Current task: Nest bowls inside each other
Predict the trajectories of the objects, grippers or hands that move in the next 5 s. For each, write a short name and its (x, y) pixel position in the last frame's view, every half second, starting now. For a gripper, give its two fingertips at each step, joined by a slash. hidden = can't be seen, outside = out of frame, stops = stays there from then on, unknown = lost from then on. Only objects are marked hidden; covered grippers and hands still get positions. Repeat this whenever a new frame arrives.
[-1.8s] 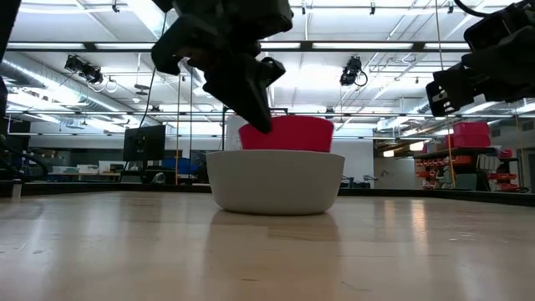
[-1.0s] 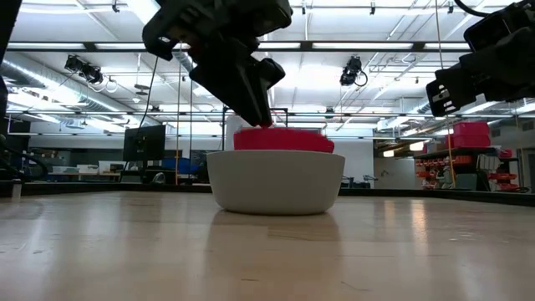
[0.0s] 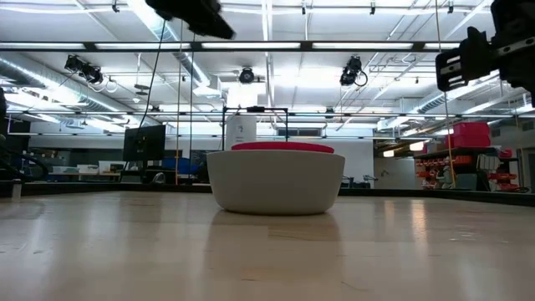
robot's left gripper: (233, 39)/(218, 27) (149, 32)/(136, 19) (117, 4)/outside outside (127, 22)/outside (134, 49)/(112, 29) (138, 64)/(119, 46) (138, 67)/(120, 48) (138, 64)/(120, 45) (138, 64)/(120, 44) (137, 74)/(119, 56)
robot's right gripper: (517, 14)/(465, 36) outside outside outside outside/(488, 24) outside/(489, 38) outside/(496, 41) outside/(512, 29) (480, 47)/(455, 55) (434, 82)/(422, 86) (443, 82)/(425, 88)

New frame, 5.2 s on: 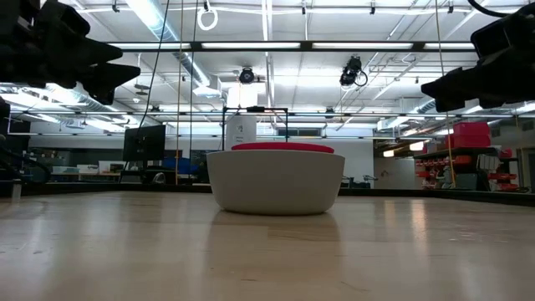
robot's right gripper: (439, 85)/(421, 91) (444, 80)/(422, 88) (462, 56)/(432, 67) (465, 55)/(432, 66) (467, 54)/(430, 67) (460, 58)/(428, 69) (458, 58)/(430, 68) (456, 59)/(432, 68) (454, 60)/(433, 67) stops

